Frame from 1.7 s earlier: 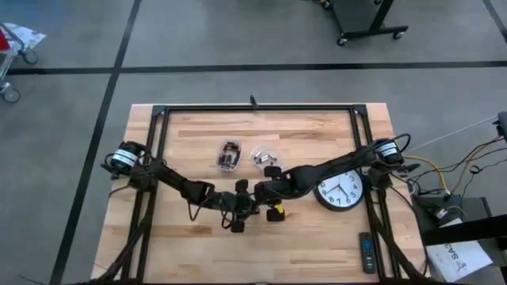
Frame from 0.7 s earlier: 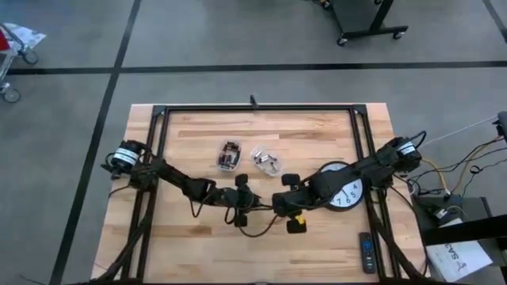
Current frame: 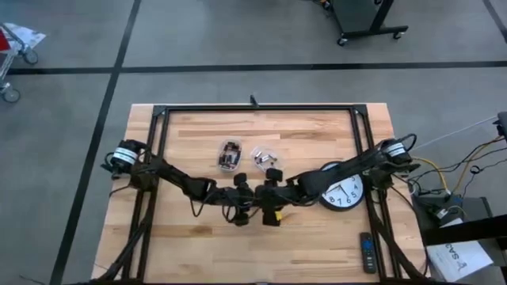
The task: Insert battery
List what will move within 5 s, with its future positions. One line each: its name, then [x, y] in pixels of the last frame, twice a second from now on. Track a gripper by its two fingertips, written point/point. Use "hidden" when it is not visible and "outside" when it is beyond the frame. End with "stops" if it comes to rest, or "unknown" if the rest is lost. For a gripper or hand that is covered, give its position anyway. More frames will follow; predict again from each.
black flashlight cap with strap: hidden [261, 218] [256, 219] [248, 219] [246, 218] [246, 219] [248, 217] [250, 215] [251, 215] [253, 216] [256, 216]
left gripper: [261, 205]/[261, 198] [260, 204]/[260, 197] [259, 205]/[259, 198] [258, 206]/[259, 199] [257, 206]/[258, 199] [257, 206]/[257, 199] [248, 204]/[248, 197] stops

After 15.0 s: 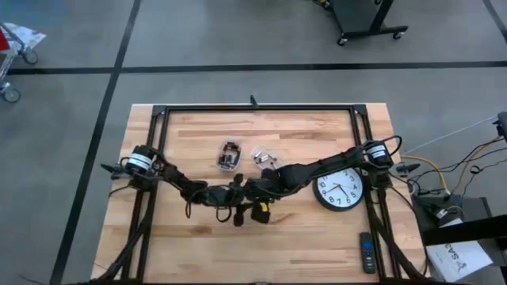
small silver flashlight: [246, 201] hidden hidden hidden hidden [246, 201] [247, 199] [239, 194] [227, 190] [234, 193] [234, 192]
left gripper: [248, 205]/[248, 197] [248, 205]/[248, 197] [248, 205]/[248, 197] [248, 205]/[248, 197] [248, 205]/[248, 197] [248, 204]/[248, 196] [249, 203]/[248, 195] [242, 198]/[242, 190] [229, 195]/[229, 187] [236, 197]/[236, 189] [236, 196]/[236, 188]

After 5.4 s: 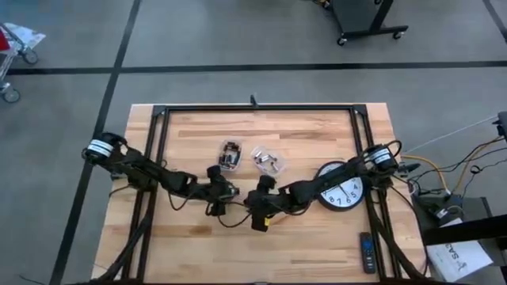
right gripper: [250, 199]/[246, 207] [249, 199]/[246, 207] [249, 198]/[246, 208] [250, 197]/[248, 208] [257, 195]/[256, 208] [257, 193]/[257, 206] [262, 194]/[261, 206] [266, 194]/[265, 206] stops

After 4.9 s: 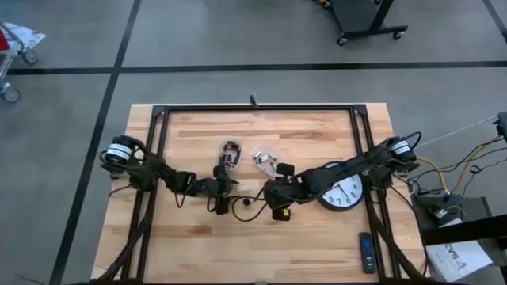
clear tub of silver batteries: [267, 162] [267, 162] [267, 162] [267, 162] [267, 162] [267, 162] [267, 162] hidden hidden [283, 165] [286, 167]
right gripper: [268, 192]/[265, 204] [267, 192]/[265, 205] [265, 180]/[262, 192] [262, 161]/[262, 172] [261, 157]/[261, 167] [260, 158]/[261, 166] [262, 158]/[262, 166] [266, 159]/[264, 166] [272, 157]/[269, 164] [276, 156]/[273, 163] [272, 162]/[273, 169]

